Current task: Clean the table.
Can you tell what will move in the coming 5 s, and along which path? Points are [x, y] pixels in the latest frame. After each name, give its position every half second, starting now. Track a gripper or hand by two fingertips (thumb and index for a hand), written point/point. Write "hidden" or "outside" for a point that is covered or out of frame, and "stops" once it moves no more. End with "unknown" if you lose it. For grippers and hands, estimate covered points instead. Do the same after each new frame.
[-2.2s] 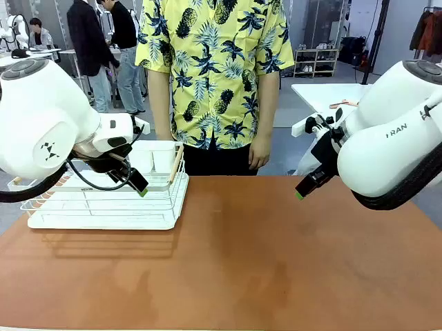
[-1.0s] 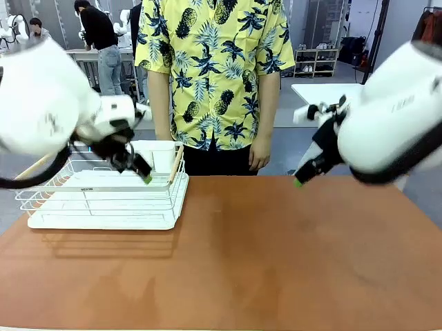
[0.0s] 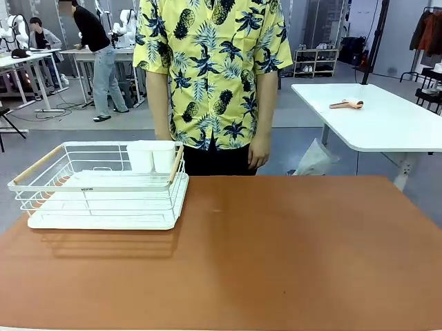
pink lint roller: [347, 104] [347, 104] [347, 104] [347, 104] [347, 104] [346, 102] [292, 107] [233, 111] [257, 122] [308, 128] [341, 129]
hand on the left: [173, 157]/[168, 168] [185, 163]/[181, 172] [198, 168]/[193, 177] [232, 162]/[227, 171] [269, 151]/[263, 160] [257, 153]/[253, 162] [248, 131]/[248, 143] [216, 110]/[220, 124] [217, 125]/[221, 141] [198, 139]/[197, 153] [193, 156]/[189, 165]
hand on the right: [249, 163]/[249, 170] [259, 149]/[260, 157] [269, 136]/[272, 144] [295, 116]/[302, 122] [326, 101]/[337, 102] [329, 103]/[336, 106] [294, 101]/[296, 110] [246, 104]/[244, 114] [262, 117]/[260, 127] [312, 123]/[315, 133] [347, 121]/[353, 133]

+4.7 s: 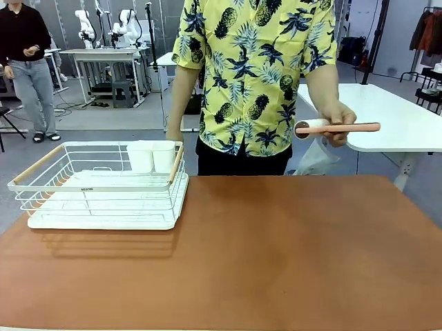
pink lint roller: [331, 128] [347, 129] [346, 130] [345, 130] [344, 131] [345, 133] [346, 130] stops
hand on the left: [182, 143]/[178, 154] [200, 165]/[196, 173] [188, 162]/[184, 171] [176, 158]/[172, 168] [167, 156]/[163, 166] [168, 156]/[164, 166] [168, 156]/[164, 166] [166, 156]/[161, 166] [159, 155]/[154, 166] [106, 159]/[99, 169] [70, 169]/[63, 183]
hand on the right: [337, 123]/[343, 133] [354, 120]/[359, 133] [353, 120]/[358, 133] [352, 121]/[358, 134] [351, 121]/[357, 134] [352, 123]/[357, 135] [352, 121]/[358, 134] [345, 122]/[345, 140] [276, 155]/[271, 165] [226, 164]/[224, 172] [181, 170]/[186, 194]
robot's right gripper: outside outside [418, 126]/[410, 81] [384, 136]/[372, 96] [369, 140]/[358, 103] [362, 134]/[356, 114] [360, 125]/[359, 121] stops

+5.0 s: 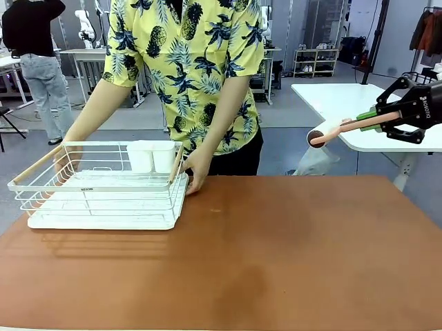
white dish rack: [102, 185] [155, 152] [176, 143] [197, 134] [213, 125] [209, 121] [219, 122] [221, 123] stops
pink lint roller: [347, 128] [347, 128] [347, 128] [347, 128] [346, 128] [327, 130] [257, 138] [240, 156] [222, 174] [204, 186] [189, 195]
hand on the left: [70, 169]/[63, 183] [116, 124]/[110, 143] [133, 120]/[128, 139] [149, 115]/[145, 136] [161, 111]/[158, 131] [161, 106]/[157, 126] [171, 106]/[167, 126] [174, 107]/[170, 127] [178, 107]/[172, 127] stops
hand on the right: [181, 170]/[186, 194] [233, 141]/[233, 168] [245, 131]/[248, 156] [257, 121]/[262, 144] [264, 112]/[271, 133] [256, 106]/[262, 126] [266, 106]/[271, 126] [269, 107]/[274, 127] stops
robot's right gripper: [361, 127]/[359, 119] [361, 127]/[359, 119] [361, 127]/[359, 119] [361, 127]/[359, 119] [361, 127]/[359, 119] [349, 120]/[345, 112] [262, 137]/[256, 131] [232, 169]/[226, 164] [231, 171]/[226, 166] [221, 178]/[216, 174] [200, 188]/[195, 183]

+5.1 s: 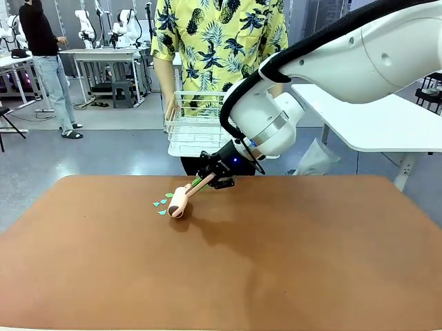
pink lint roller: [186, 197] [181, 197] [169, 198] [138, 197] [137, 195] [177, 181] [217, 167] [233, 164] [228, 168] [213, 174] [202, 178]
blue paper scrap: [156, 204] [156, 204] [153, 202] [139, 193] hidden hidden [221, 158] [220, 160] [215, 165] [203, 172] hidden
robot's right gripper: [199, 189]/[194, 185] [197, 192]/[192, 188] [184, 192]/[179, 188] [148, 192]/[143, 187] [142, 191]/[137, 186] [164, 155]/[159, 150] [241, 152]/[237, 147] [245, 156]/[240, 152] [240, 160]/[236, 156] [224, 168]/[220, 164] [221, 173]/[217, 169]

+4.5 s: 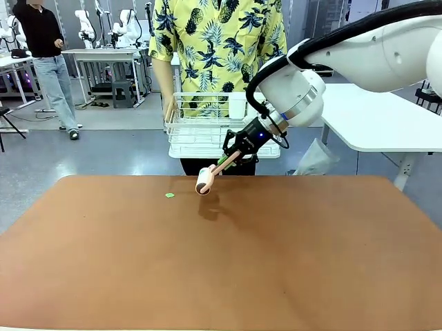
white dish rack: [224, 126] [223, 126] [222, 127] [221, 127] [221, 127] [222, 128] [224, 128] [229, 128] [231, 128] [233, 129] [228, 141]
pink lint roller: [213, 174] [202, 178] [192, 182] [178, 185] [155, 187] [150, 185] [179, 145] [265, 148] [344, 169] [344, 177] [345, 174]
green paper scrap: [170, 195] [170, 195] [170, 195] [166, 194] [147, 187] [144, 183] [168, 146] [253, 152] [331, 174] [332, 182] [332, 180]
hand on the left: [177, 110]/[172, 129] [176, 110]/[171, 129] [176, 110]/[170, 129] [175, 110]/[170, 130] [175, 111]/[169, 130] [175, 111]/[170, 130] [176, 111]/[171, 130] [180, 110]/[175, 130] [184, 110]/[179, 129] [184, 111]/[179, 130] [176, 120]/[169, 140]
hand on the right: [269, 110]/[276, 130] [269, 110]/[275, 130] [268, 110]/[274, 130] [267, 110]/[273, 130] [267, 111]/[273, 130] [269, 111]/[274, 130] [273, 111]/[279, 130] [277, 110]/[282, 130] [280, 112]/[286, 130] [283, 113]/[289, 133] [282, 122]/[288, 142]
robot's right gripper: [224, 168]/[220, 164] [221, 173]/[217, 169] [215, 177]/[211, 173] [184, 180]/[180, 176] [162, 183]/[157, 179] [162, 180]/[157, 176] [189, 140]/[183, 135] [281, 139]/[275, 136] [357, 159]/[349, 157] [358, 165]/[350, 163] [358, 163]/[351, 162]

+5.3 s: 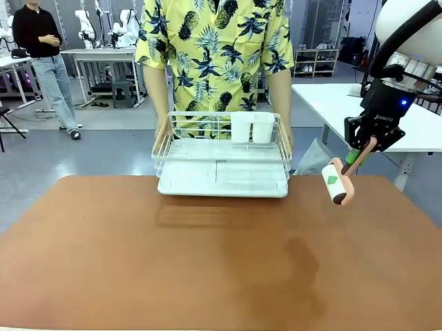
white dish rack: [222, 156] [218, 190] stops
pink lint roller: [345, 174] [345, 174] [345, 174] [345, 174] [345, 174] [343, 176] [342, 178] [340, 183] [340, 192] [340, 198] [342, 206]
green paper scrap: [332, 180] [332, 180] [332, 180] [332, 180] [332, 180] hidden hidden hidden hidden [338, 195] [338, 194]
hand on the left: [168, 132]/[160, 152] [151, 162]/[144, 177] [151, 157]/[145, 168] [178, 163]/[173, 172] [200, 162]/[195, 172] [193, 159]/[189, 169] [186, 157]/[183, 166] [186, 155]/[182, 164] [193, 155]/[189, 164] stops
hand on the right: [280, 134]/[287, 154] [289, 163]/[296, 179] [281, 152]/[288, 164] [279, 160]/[281, 170] [265, 159]/[264, 168] [264, 156]/[263, 166] [262, 154]/[261, 164] stops
robot's right gripper: [358, 163]/[351, 162] [358, 163]/[351, 162] [358, 163]/[351, 162] [358, 163]/[351, 162] [357, 162]/[350, 160] [355, 144]/[349, 140] [357, 165]/[354, 160] [348, 177]/[346, 172] [349, 187]/[345, 180] [357, 203]/[345, 182] [368, 213]/[350, 187]

